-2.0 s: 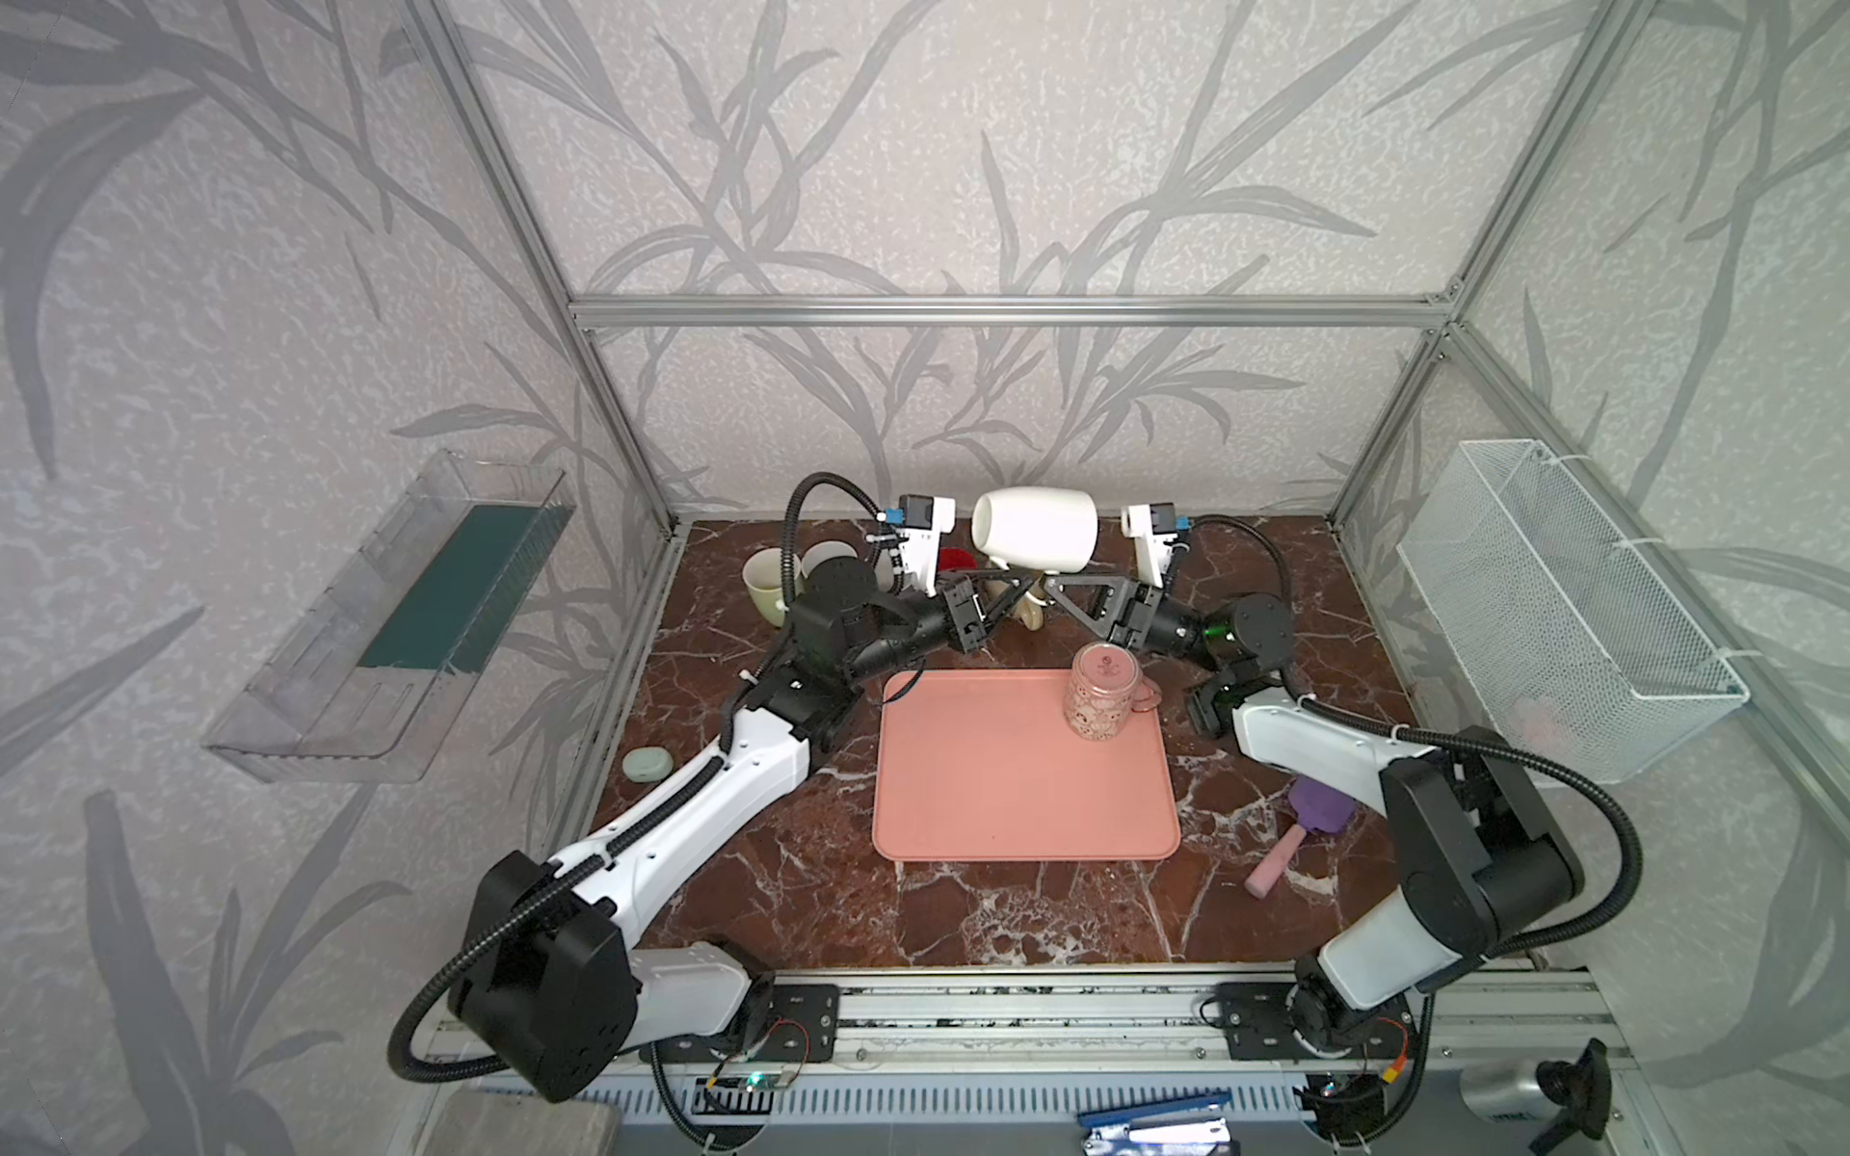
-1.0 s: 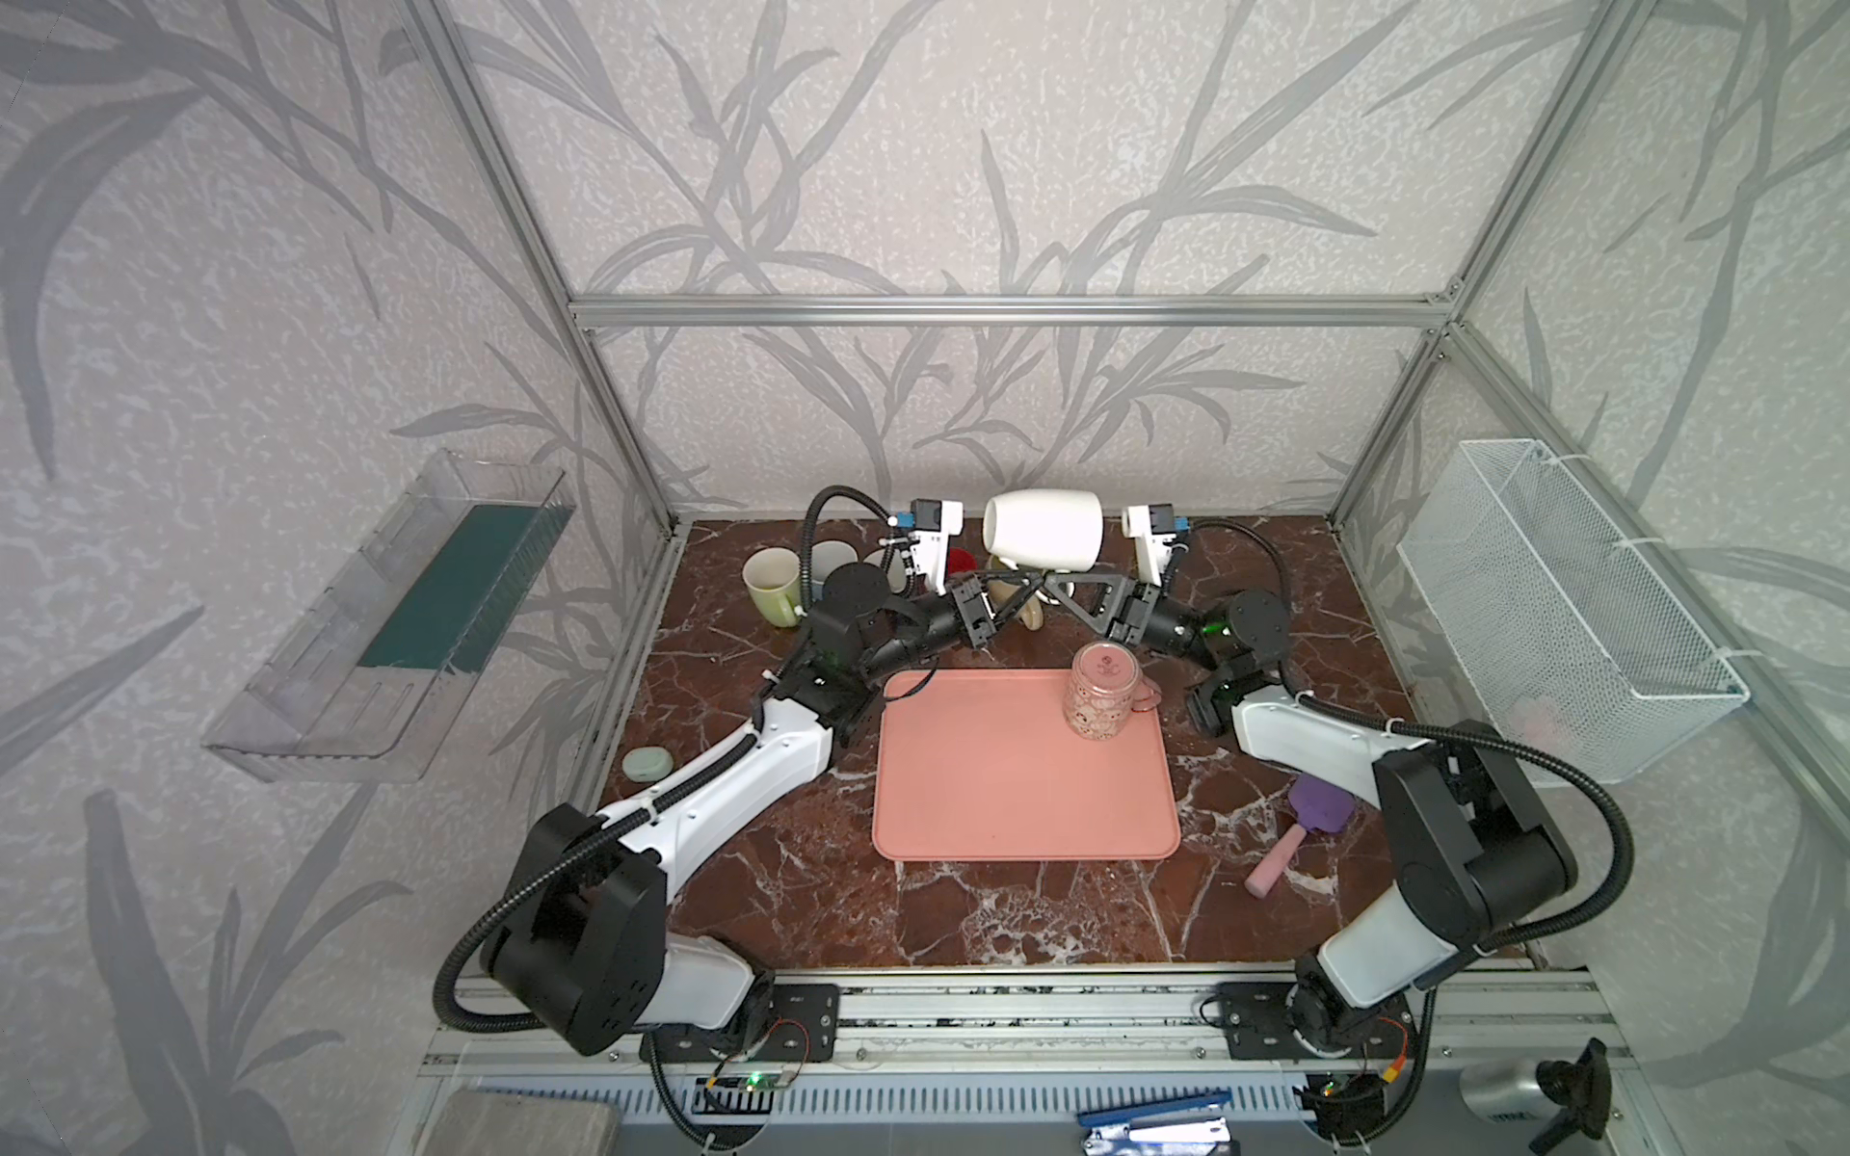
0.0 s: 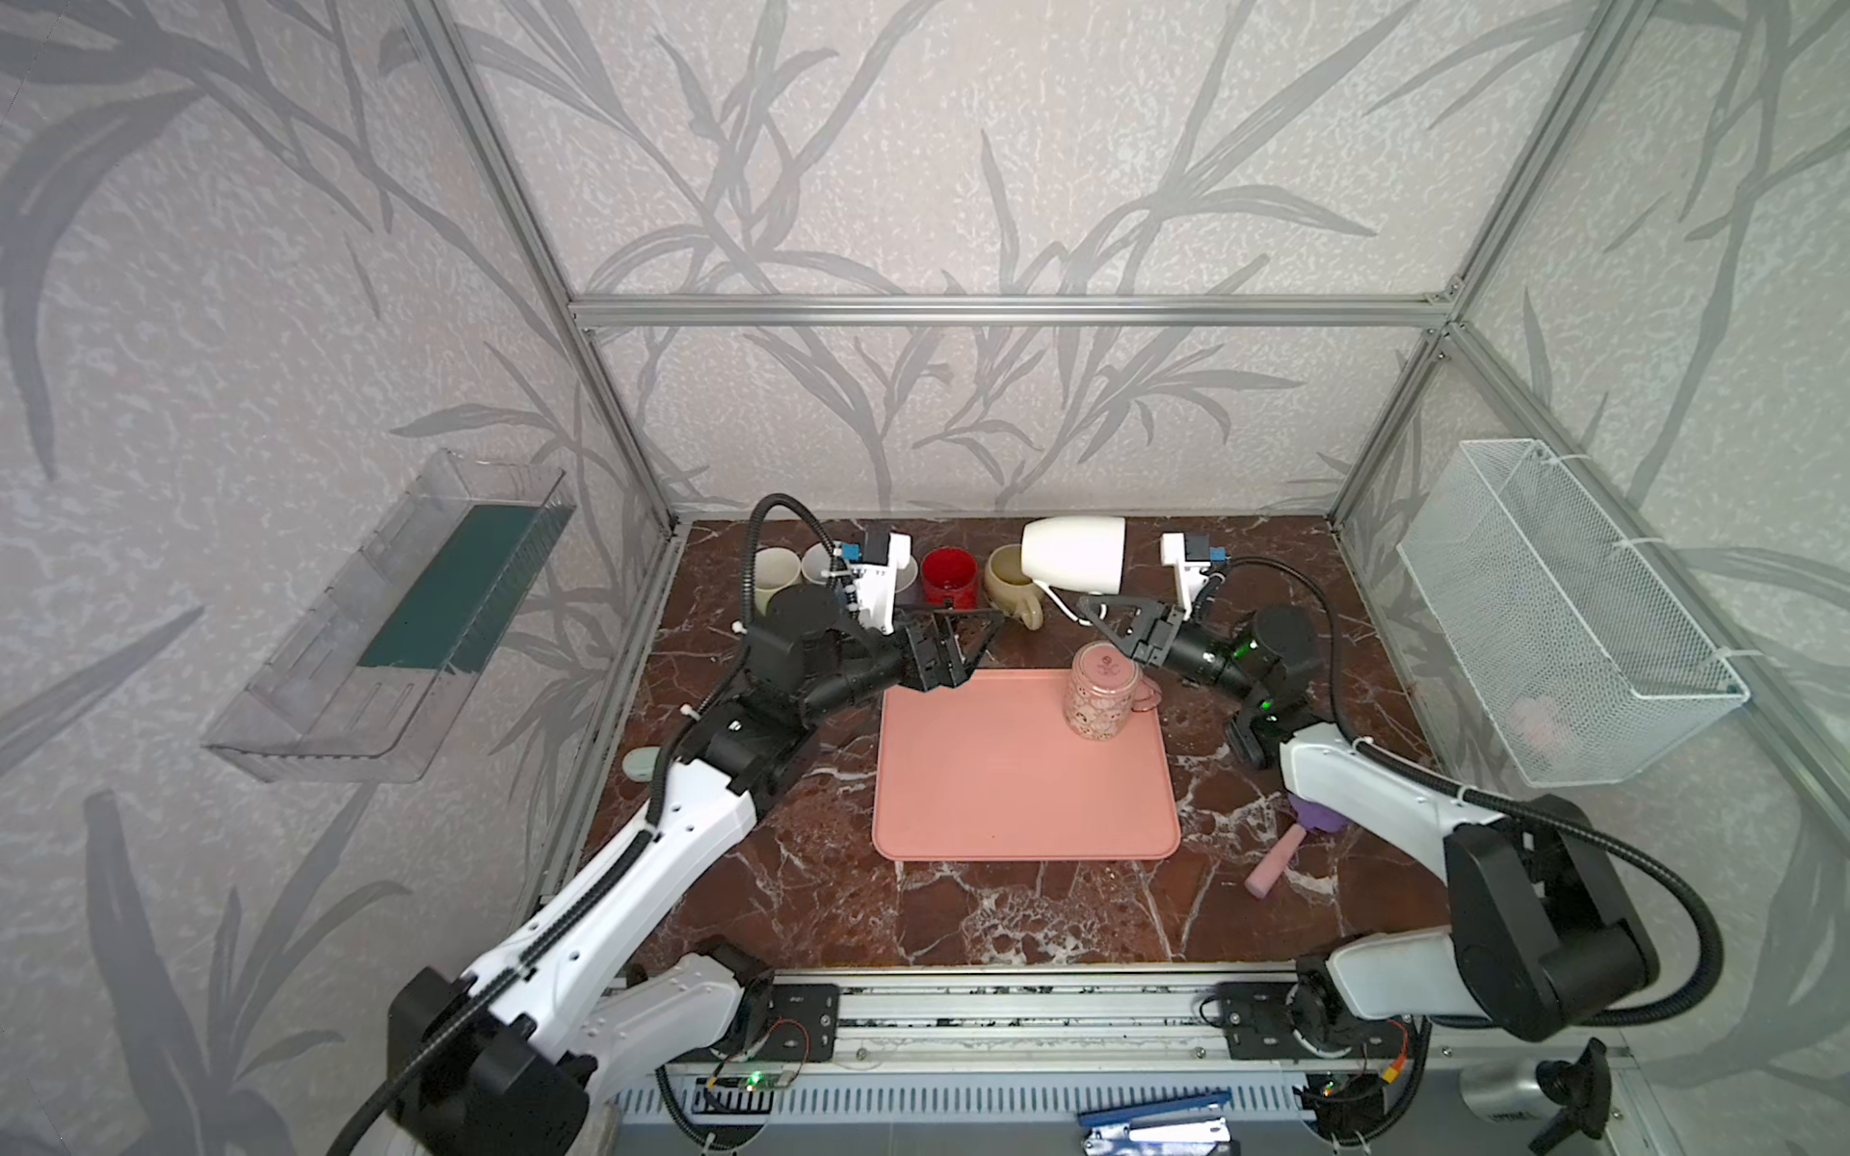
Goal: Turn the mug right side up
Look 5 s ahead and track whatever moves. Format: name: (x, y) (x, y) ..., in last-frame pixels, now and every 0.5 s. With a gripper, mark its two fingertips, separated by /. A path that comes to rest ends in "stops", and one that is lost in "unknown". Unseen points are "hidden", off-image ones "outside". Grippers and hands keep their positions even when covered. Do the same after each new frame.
white mug: (1072, 558) (1089, 565) (1116, 546) (1124, 537) (1122, 535) (1115, 538) (1100, 539) (1083, 545) (1079, 556) (1076, 567) (1075, 571)
robot's left gripper: (948, 610)/(1000, 617) (858, 669)/(930, 682) (820, 693)/(899, 706) (813, 701)/(892, 714) stops
robot's right gripper: (1080, 599)/(1080, 600) (1093, 607)/(1098, 609) (1118, 588)/(1125, 590) (1126, 572)/(1135, 574) (1125, 563)/(1135, 564) (1125, 570)/(1135, 570) (1104, 566)/(1115, 565) (1087, 573)/(1097, 571) (1085, 585)/(1095, 583) (1083, 595)/(1093, 593) (1075, 598)/(1096, 594)

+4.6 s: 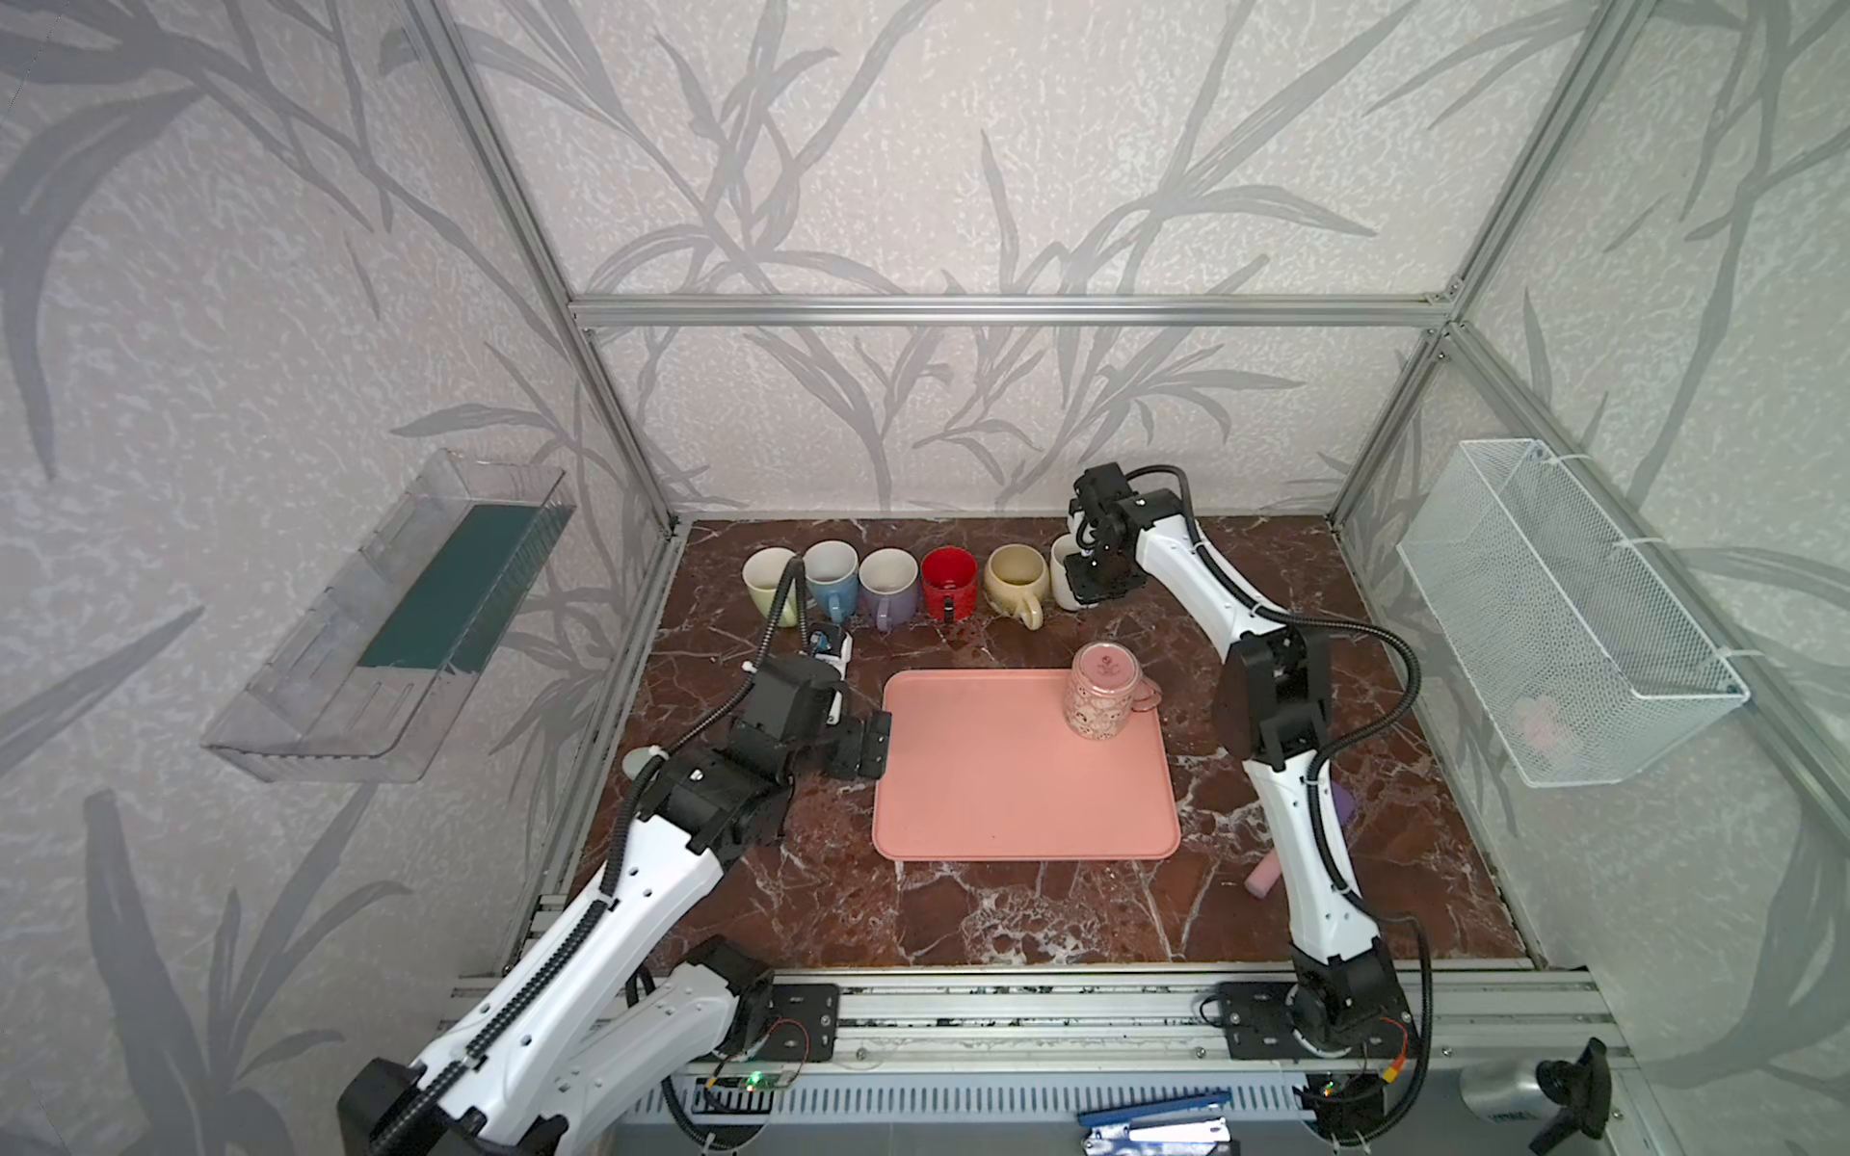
pink patterned mug: (1104, 691) (1104, 691) (1104, 691) (1104, 691) (1104, 691) (1100, 692) (1081, 701) (1067, 706) (1054, 711) stops
robot's right gripper: (1083, 595)/(1092, 593) (1072, 603)/(1098, 598) (1075, 606)/(1117, 597) (1108, 612)/(1154, 605) (1150, 653)/(1194, 652) (1140, 663)/(1182, 662) (1117, 694)/(1159, 690) (1098, 727)/(1139, 717) (1072, 753)/(1111, 739) (1044, 759)/(1080, 747) (1039, 758)/(1074, 748)

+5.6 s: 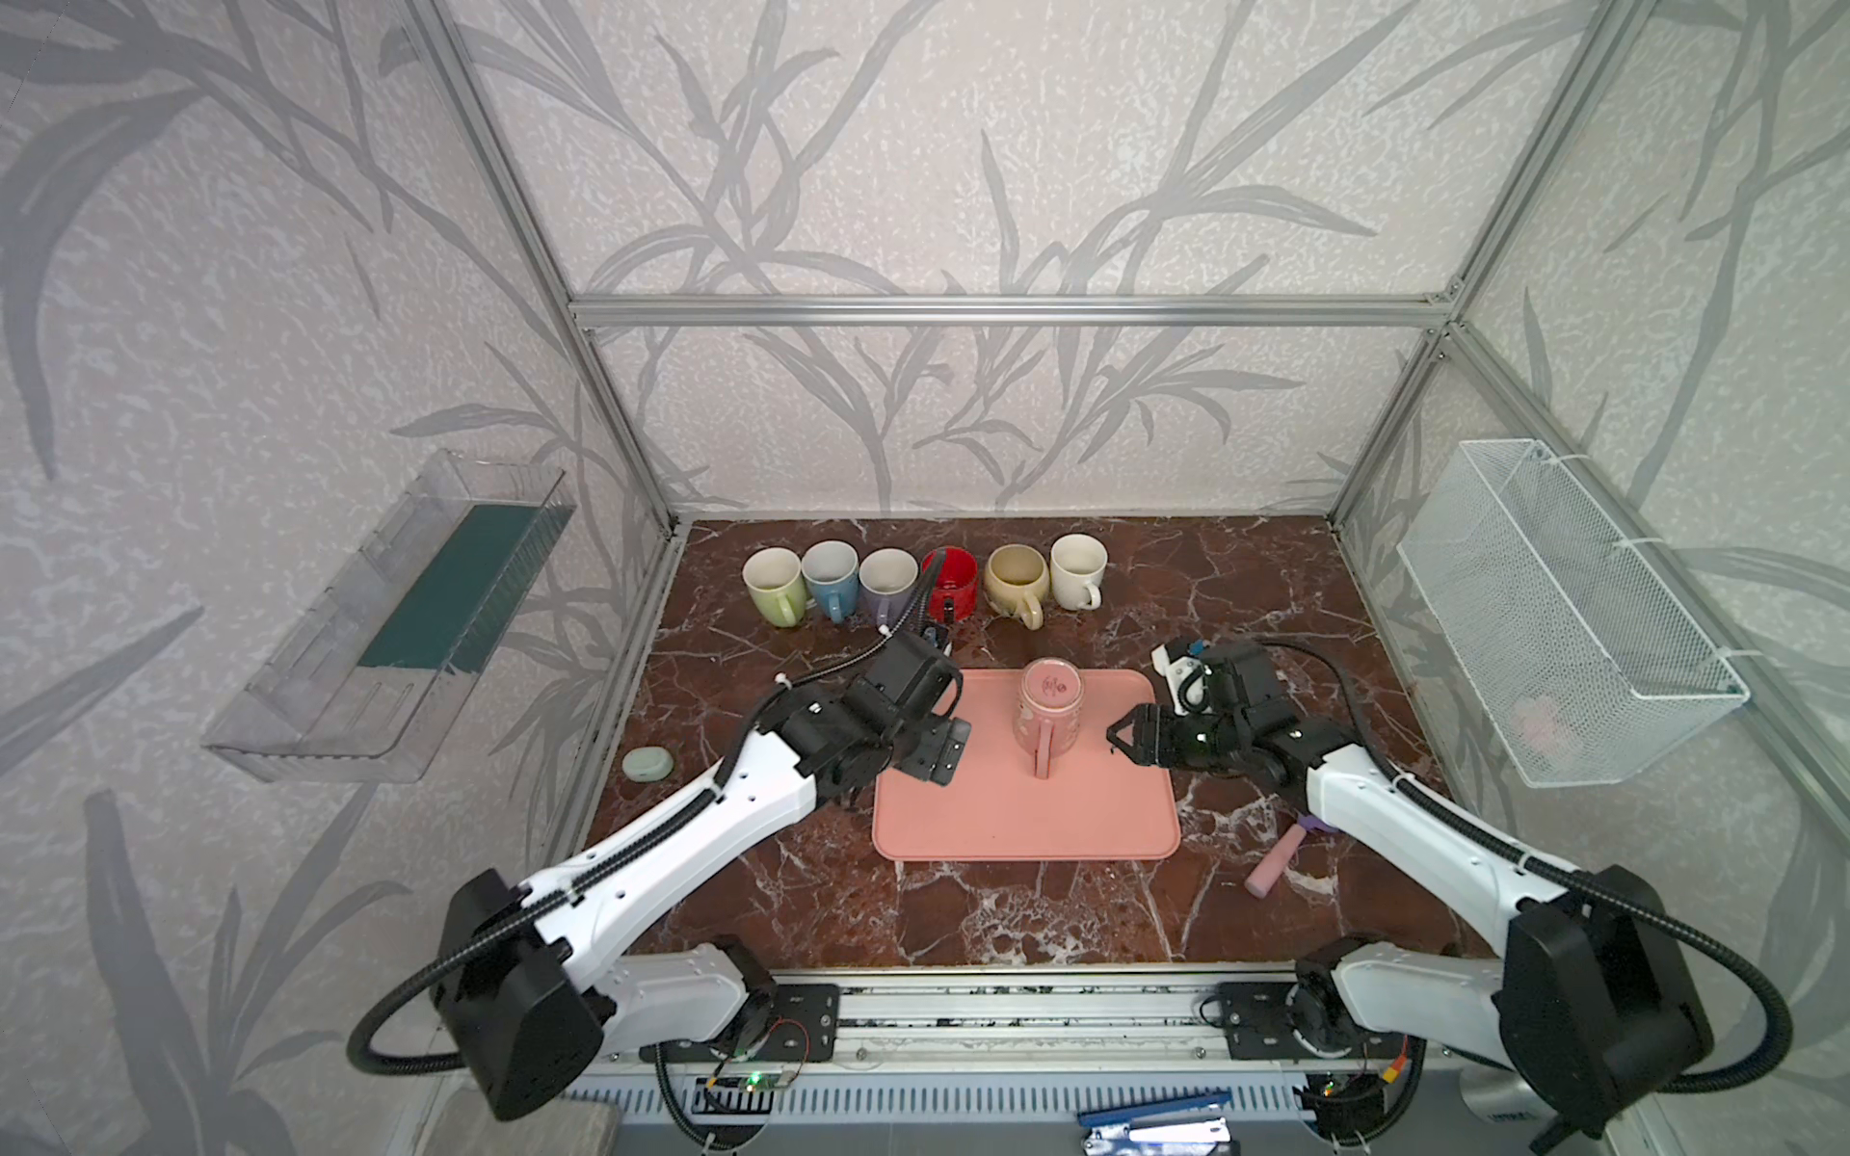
pink patterned mug: (1049, 711) (1049, 711) hidden hidden hidden hidden hidden hidden (1009, 683) (993, 668) (968, 637)
robot's left gripper: (882, 709)/(952, 739) (966, 708)/(1021, 731) (1008, 726)/(1053, 739) (1021, 727)/(1060, 737) (1021, 729)/(1048, 736) (1031, 731)/(1042, 734) (1028, 735)/(1036, 736) (1000, 740)/(1009, 741) (995, 719)/(1004, 719) (979, 707)/(987, 707) (961, 684)/(968, 683)
robot's right gripper: (1108, 734)/(1140, 740) (1120, 730)/(1151, 741) (1129, 730)/(1160, 744) (1131, 731)/(1162, 745) (1131, 731)/(1162, 746) (1131, 731)/(1162, 745) (1127, 731)/(1159, 744) (1122, 724)/(1152, 734) (1114, 719)/(1138, 726) (1098, 706)/(1114, 711) (1070, 694)/(1076, 698)

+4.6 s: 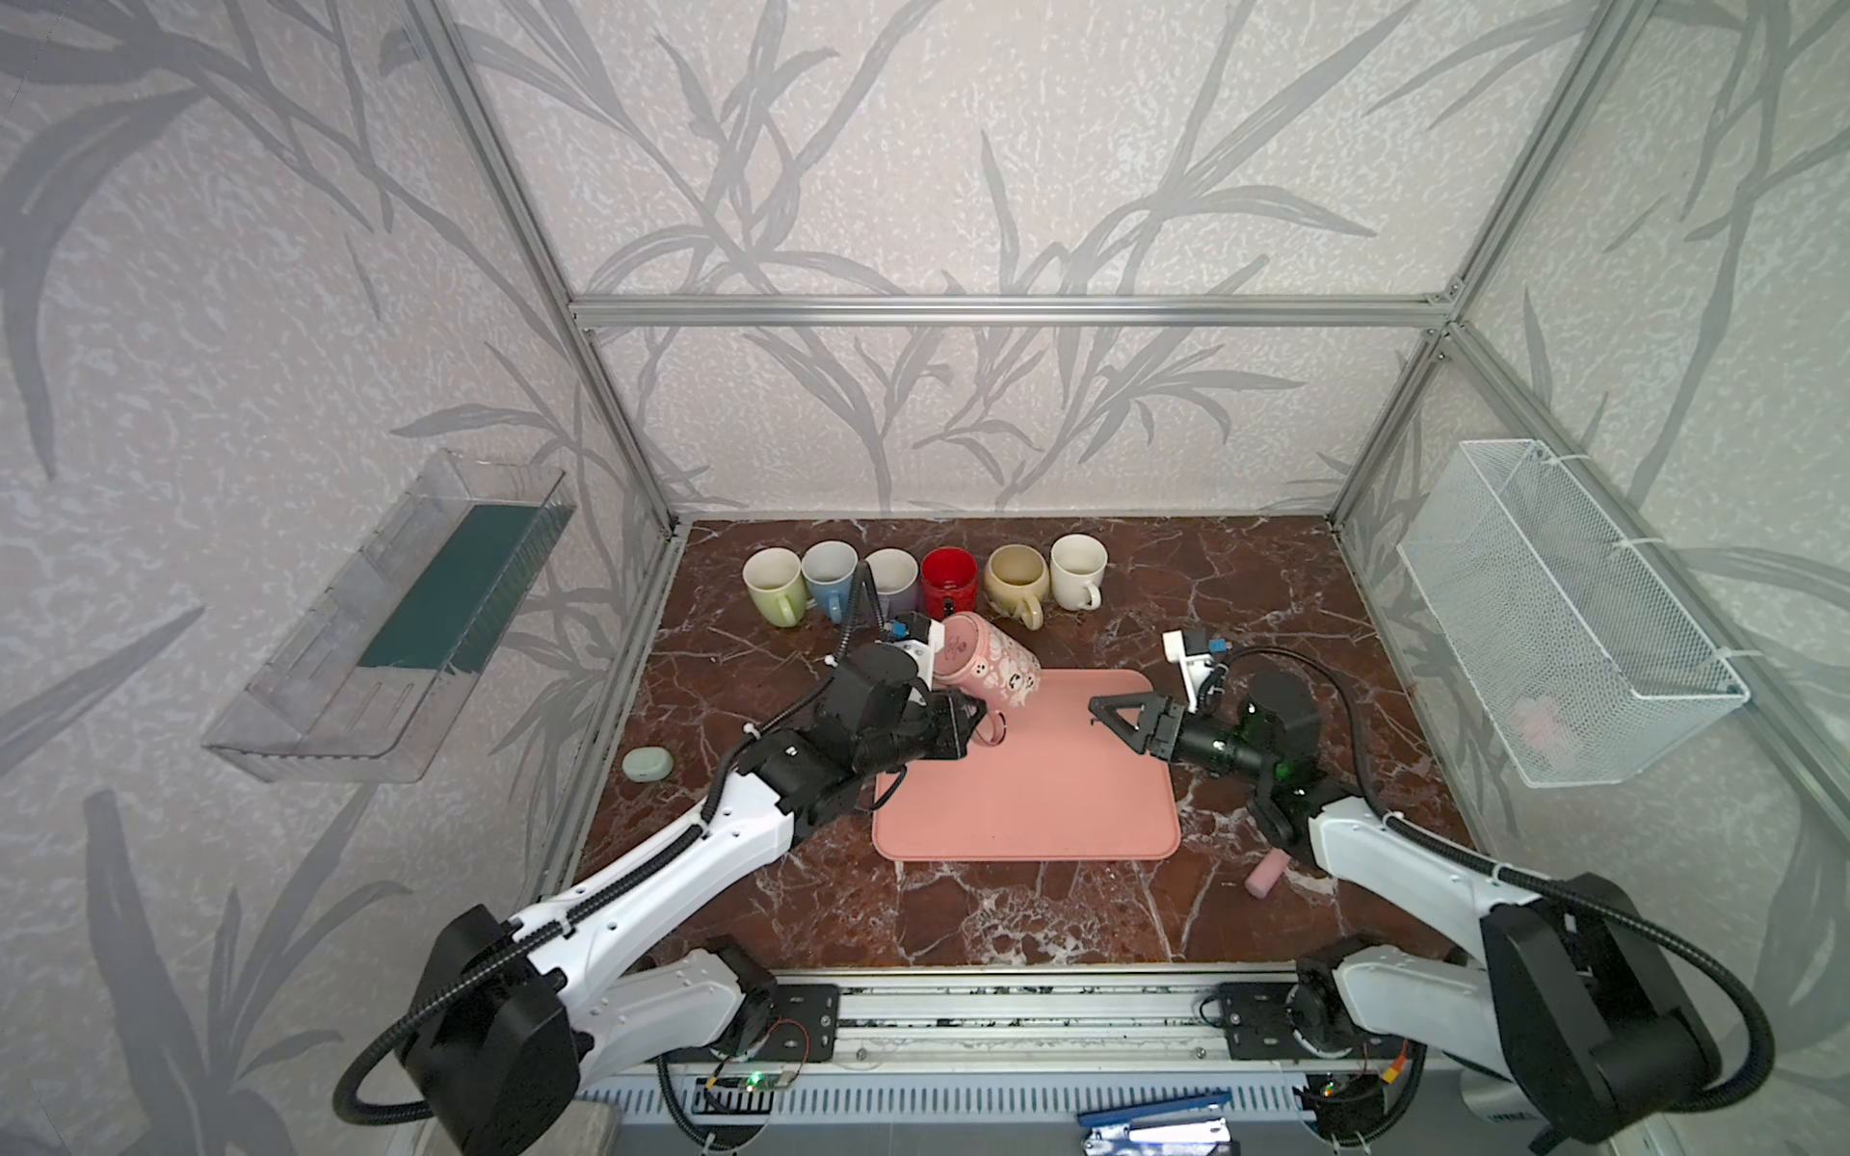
pink patterned mug: (989, 665) (963, 630) (977, 604) (986, 595) (989, 597) (993, 598) (1017, 614) (1044, 636) (1076, 662) (1108, 671) (1129, 650)
robot's left gripper: (975, 705)/(983, 705) (960, 673)/(966, 671) (975, 646)/(979, 645) (984, 639)/(988, 637) (995, 631)/(999, 630) (992, 636)/(995, 634) (964, 653)/(995, 642) (914, 663)/(966, 654) (819, 682)/(896, 678) (782, 697)/(865, 696) (771, 695)/(856, 696)
robot's right gripper: (1090, 704)/(1104, 708) (1061, 694)/(1066, 696) (1026, 667)/(1025, 670) (1012, 645)/(1007, 650) (1004, 638)/(1002, 642) (1006, 637)/(1004, 640) (1033, 653)/(1032, 658) (1062, 669)/(1063, 674) (1097, 697)/(1102, 702) (1122, 699)/(1130, 705) (1138, 674)/(1150, 679)

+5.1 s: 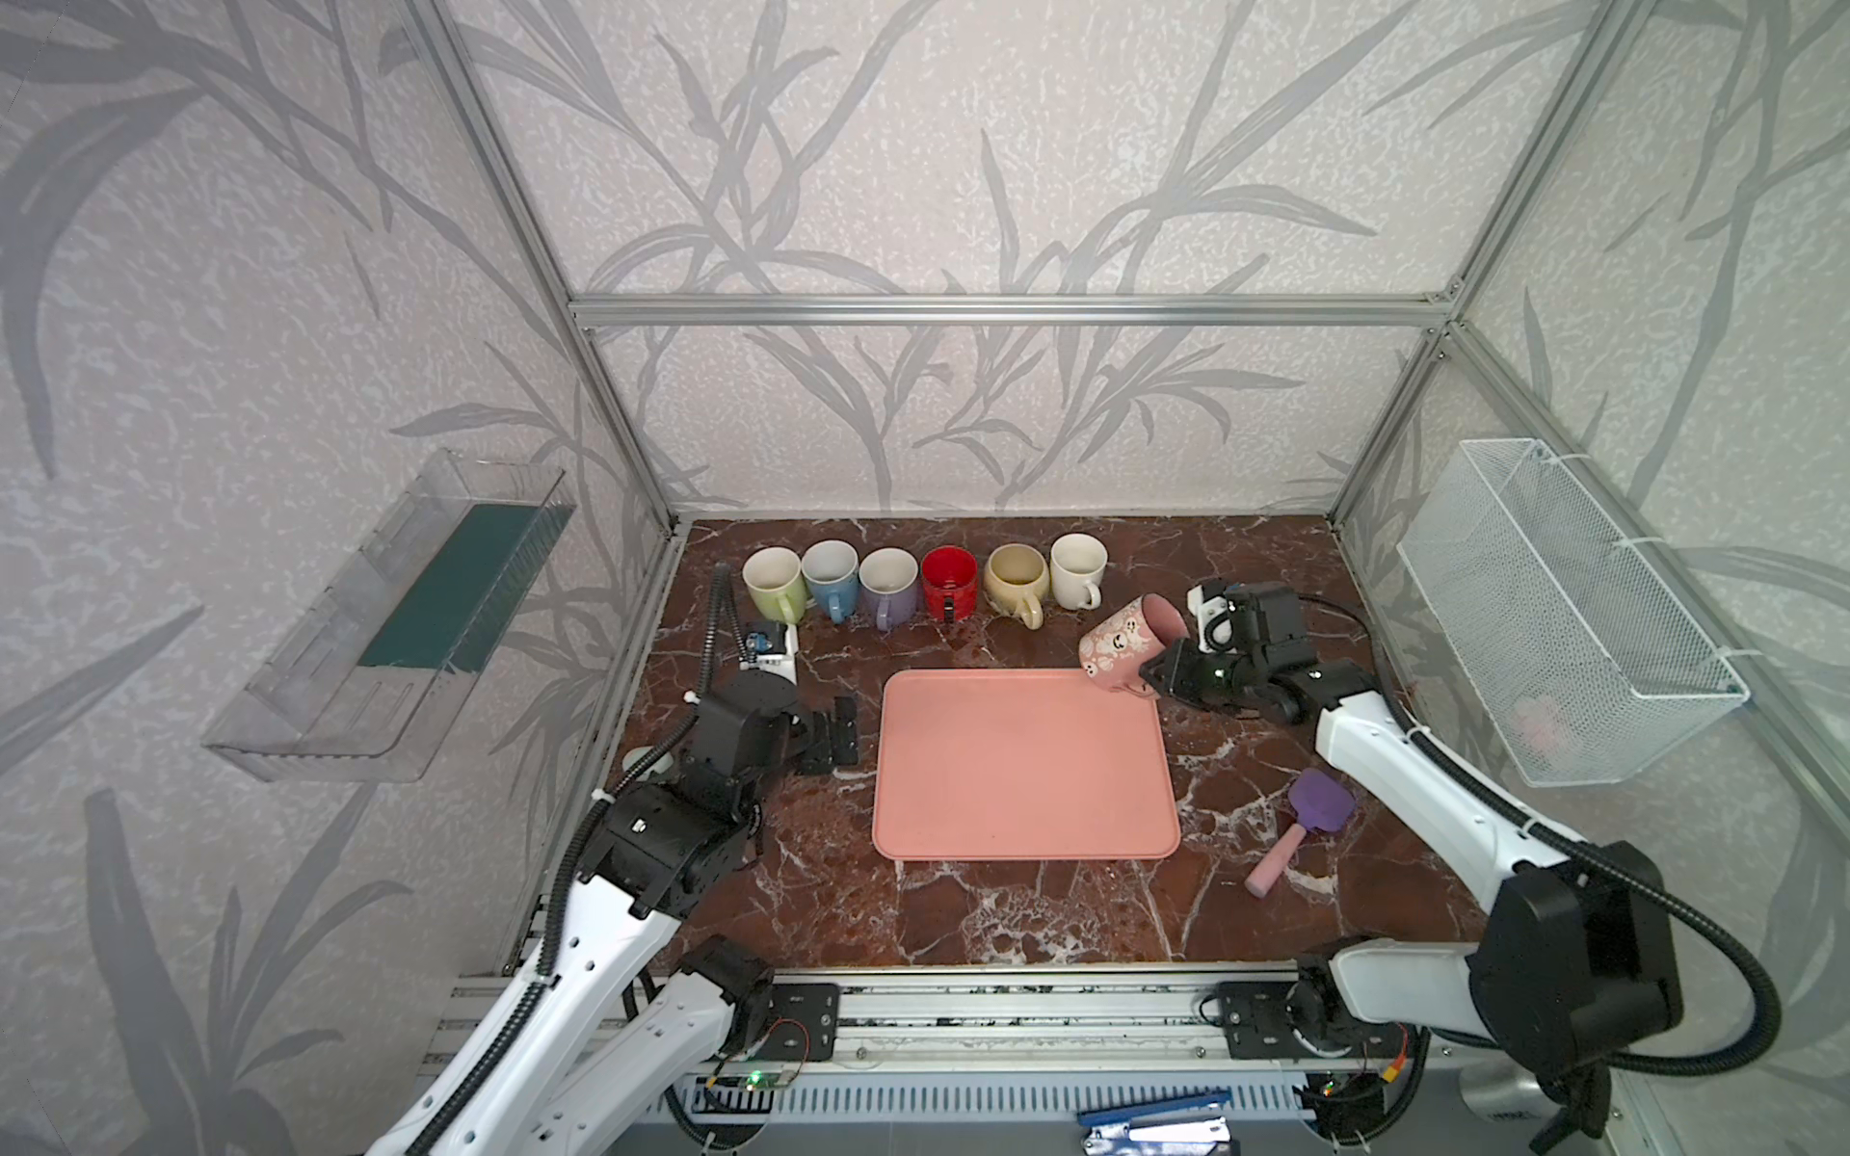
pink patterned mug: (1133, 644) (1142, 612) (1145, 590) (1137, 581) stops
robot's left gripper: (769, 697)/(854, 697) (766, 698)/(851, 699) (759, 699)/(846, 701) (752, 701)/(840, 704) (753, 702)/(840, 704) (755, 702)/(841, 705) (754, 702)/(841, 705) (746, 700)/(834, 701) (725, 688)/(816, 682) (723, 695)/(809, 683) (700, 695)/(776, 676)
robot's right gripper: (1141, 670)/(1154, 674) (1160, 630)/(1175, 632) (1155, 602)/(1170, 603) (1146, 598)/(1160, 597) (1143, 584)/(1157, 582) (1143, 587)/(1157, 586) (1131, 584)/(1161, 583) (1139, 572)/(1185, 570) (1176, 599)/(1231, 597) (1199, 670)/(1277, 670) (1204, 690)/(1282, 689)

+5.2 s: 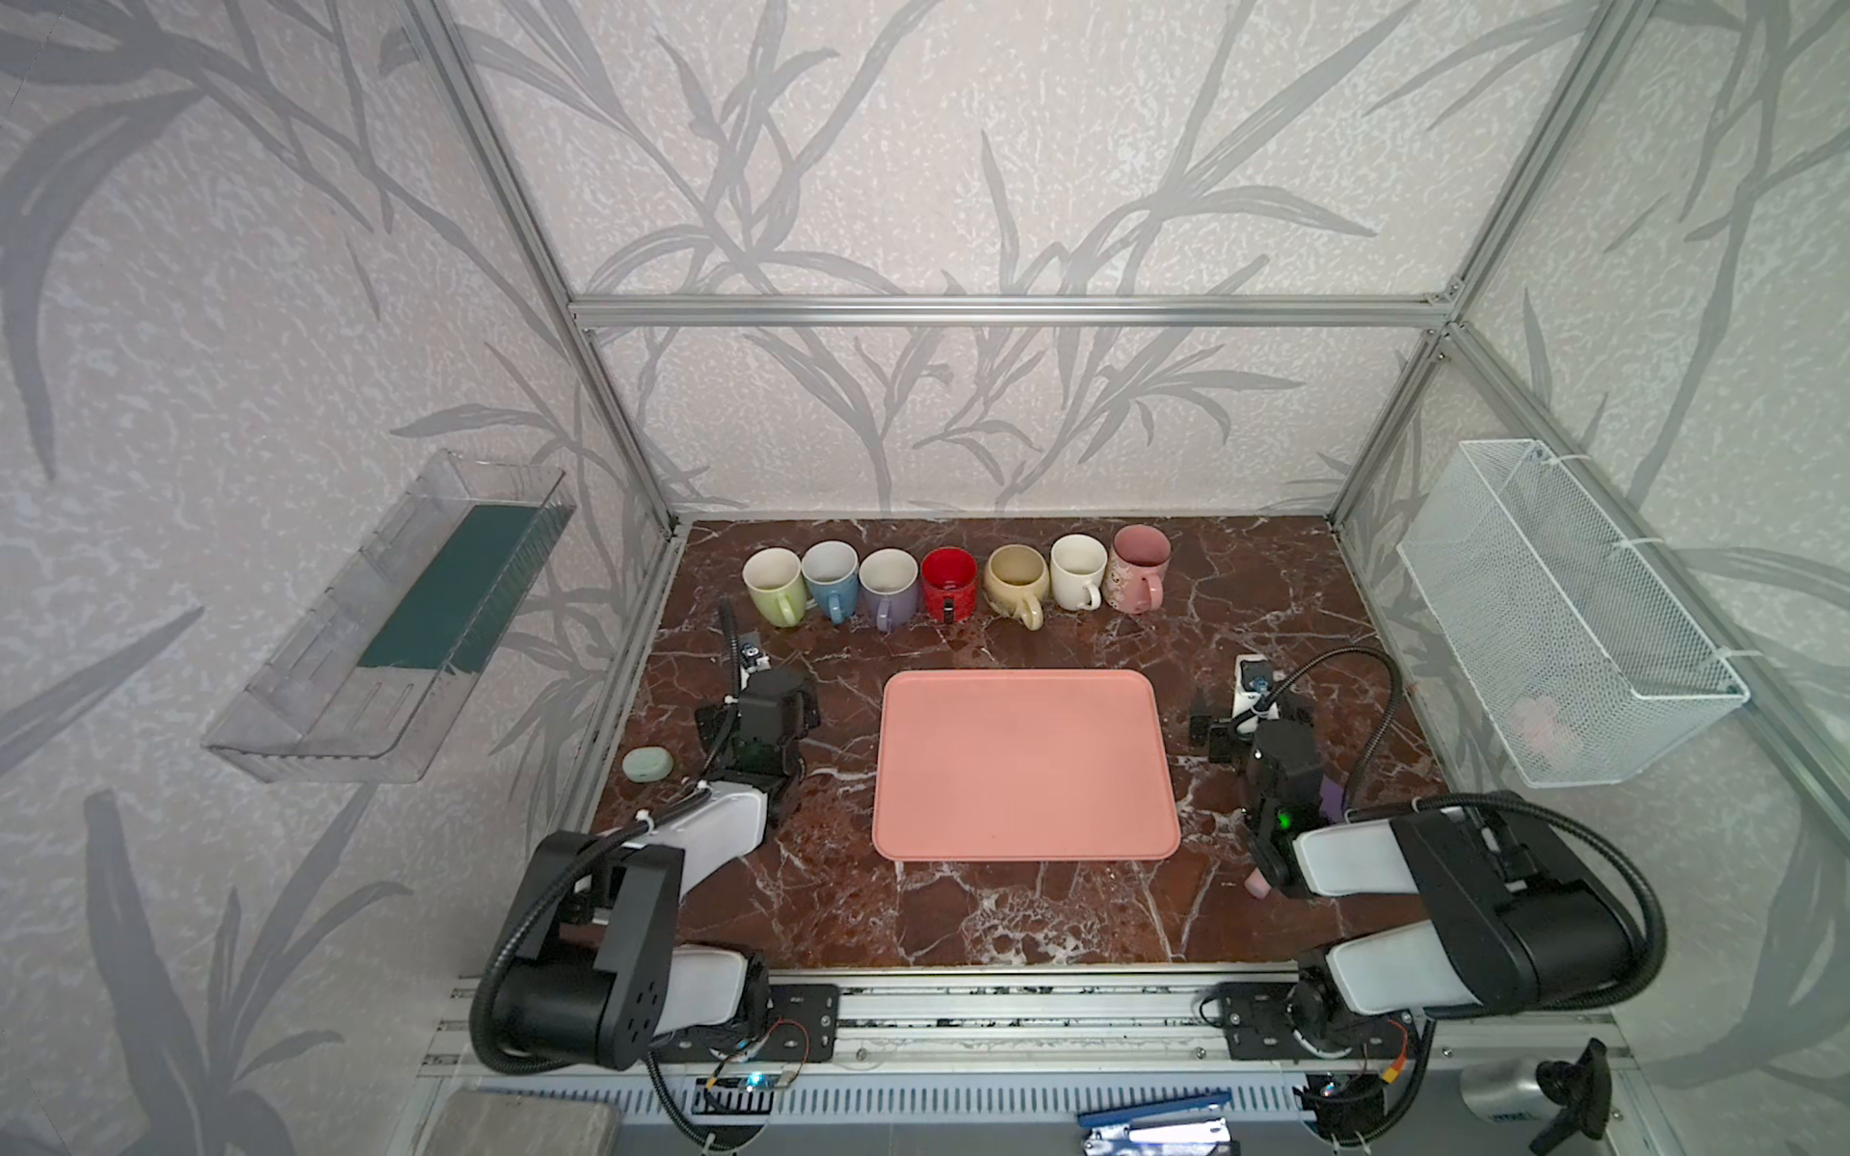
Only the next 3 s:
robot's right gripper: (1202, 688)/(1279, 687) (1187, 688)/(1261, 681) (1188, 666)/(1258, 659) (1178, 673)/(1248, 663) stops

